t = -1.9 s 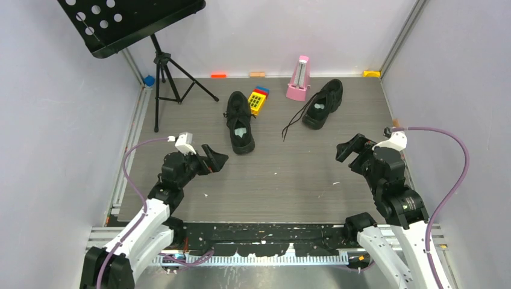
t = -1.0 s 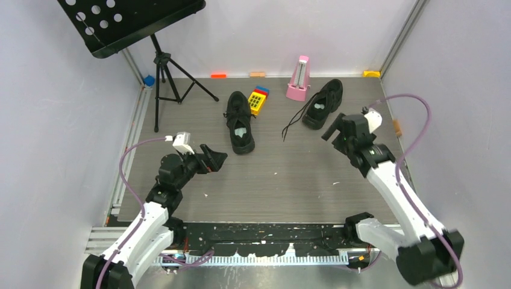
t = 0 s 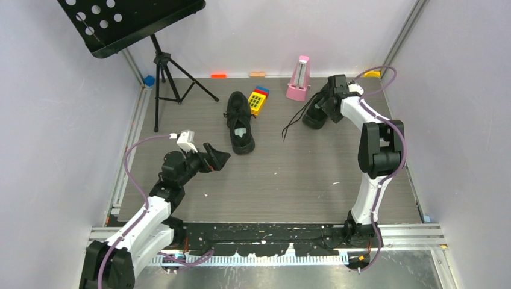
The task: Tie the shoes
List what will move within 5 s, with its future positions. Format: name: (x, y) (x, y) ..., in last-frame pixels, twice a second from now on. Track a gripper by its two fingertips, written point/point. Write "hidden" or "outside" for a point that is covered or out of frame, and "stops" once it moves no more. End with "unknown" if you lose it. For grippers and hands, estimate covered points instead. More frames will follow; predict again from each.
black shoe with loose laces: (323, 104) (319, 112) (316, 109) (313, 109) (312, 112) (310, 131) (303, 150) (286, 158) (279, 162) stops
robot's left gripper: (212, 154)/(229, 154) (221, 157)/(236, 159) (243, 144)/(258, 155) (271, 141)/(284, 160) (290, 138)/(302, 156) (291, 147)/(291, 147) (266, 164)/(266, 164) (255, 164)/(255, 164) (256, 142)/(257, 142) stops
robot's right gripper: (323, 109)/(333, 118) (329, 124)/(329, 124) (335, 123)/(336, 123) (335, 126)/(336, 126) (334, 127)/(334, 127) (332, 134)/(332, 134) (310, 168)/(311, 168) (284, 169)/(293, 170) (282, 152)/(300, 149) (273, 148)/(288, 142) (266, 149)/(280, 143)

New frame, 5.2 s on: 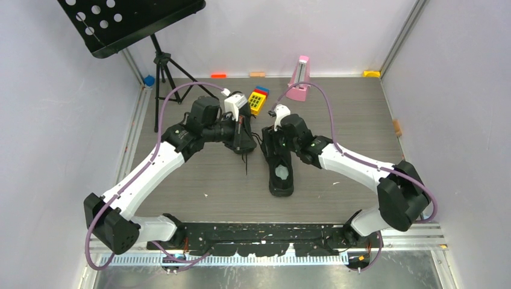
robot's left gripper: (256, 144)/(257, 145) (254, 144)/(255, 144) (247, 151)/(251, 152) (230, 168)/(239, 170) (228, 167)/(240, 172) (228, 166)/(235, 168) (223, 169)/(223, 169) (225, 160)/(225, 160) (229, 157)/(229, 157) (259, 154)/(259, 154) (294, 145)/(294, 145)
robot's right gripper: (262, 147)/(275, 141) (259, 137)/(261, 136) (303, 133)/(306, 134) (316, 153)/(329, 159) (312, 153)/(329, 159) (315, 152)/(331, 157) (303, 148)/(317, 153) (294, 149)/(308, 150) (298, 149)/(298, 149) (313, 135)/(313, 135) (311, 135)/(311, 135)

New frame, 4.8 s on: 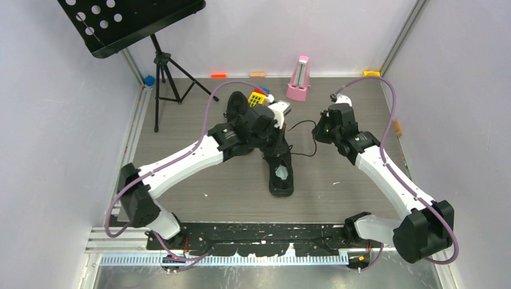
robot's left gripper: (286, 149)/(286, 149) (303, 148)/(303, 148) (287, 156)/(296, 162) (261, 152)/(270, 157) (268, 152)/(274, 161) (274, 154)/(275, 163) (277, 159)/(277, 160) (279, 157)/(279, 157) (280, 155)/(280, 156) (276, 152)/(279, 159) (264, 138)/(269, 144)
robot's right gripper: (314, 132)/(314, 132) (310, 136)/(310, 136) (302, 132)/(302, 132) (300, 146)/(300, 146) (304, 156)/(304, 156) (303, 157)/(303, 157) (300, 162)/(300, 162) (285, 174)/(285, 174) (282, 162)/(282, 162) (279, 155)/(279, 155) (278, 155)/(278, 155)

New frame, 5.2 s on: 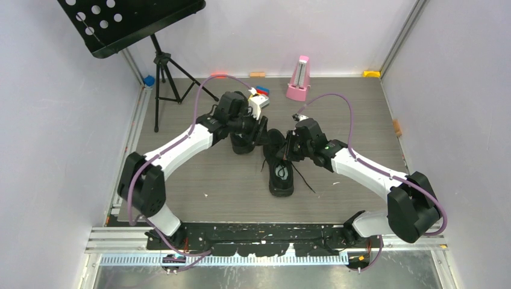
robot's left gripper: (266, 137)/(271, 142) (271, 141)/(275, 144) (272, 145)/(275, 148) (270, 143)/(273, 145) (268, 143)/(272, 145) (272, 149)/(275, 151) (274, 150)/(275, 151) (271, 143)/(272, 143) (261, 131)/(262, 131) (237, 129)/(237, 129) (236, 133)/(237, 133)
robot's right gripper: (278, 155)/(278, 155) (278, 155)/(278, 155) (278, 155)/(278, 155) (278, 155)/(278, 155) (278, 155)/(278, 155) (277, 155)/(277, 155) (277, 155)/(277, 155) (278, 153)/(284, 154) (286, 149)/(296, 150) (289, 162)/(302, 163) (281, 156)/(293, 155)

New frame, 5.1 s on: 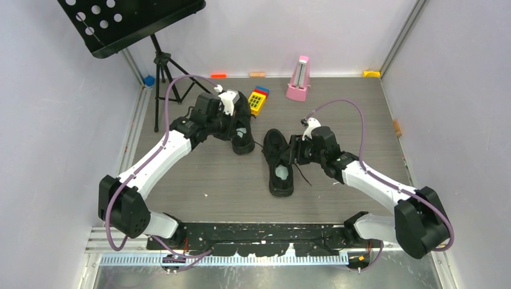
robot's left gripper: (237, 134)/(237, 134) (235, 135)/(235, 135) (235, 135)/(235, 135) (235, 135)/(235, 135) (227, 149)/(228, 149) (206, 171)/(207, 171) (224, 162)/(237, 168) (253, 158)/(263, 168) (263, 164)/(270, 173) (268, 169)/(268, 170) (262, 153)/(262, 153)
robot's right gripper: (281, 156)/(291, 155) (287, 157)/(289, 157) (288, 157)/(297, 156) (292, 158)/(292, 158) (323, 157)/(323, 157) (331, 168)/(331, 168) (322, 165)/(323, 166) (317, 163)/(326, 166) (316, 161)/(326, 164) (315, 161)/(325, 164) (295, 151)/(304, 153)

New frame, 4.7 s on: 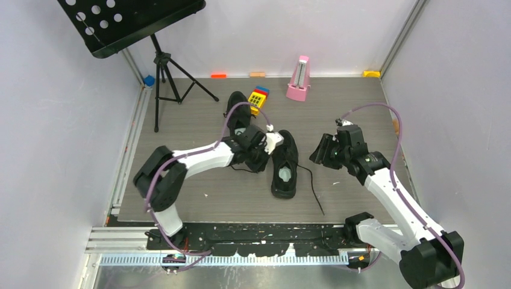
robot's left gripper: (263, 168)/(264, 168) (266, 150)/(266, 151) (270, 151)/(270, 151) (272, 150)/(272, 151) (274, 151)/(274, 152) (273, 152)/(278, 155) (278, 153)/(286, 158) (279, 149)/(281, 150) (280, 148)/(280, 148) (283, 148)/(283, 149) (279, 155)/(279, 155)
robot's right gripper: (311, 158)/(319, 160) (282, 147)/(289, 147) (274, 148)/(283, 149) (274, 147)/(280, 147) (274, 144)/(278, 145) (276, 143)/(276, 143) (276, 143)/(276, 143) (276, 143)/(276, 143) (282, 140)/(282, 140) (286, 140)/(287, 140) (300, 143)/(310, 152)

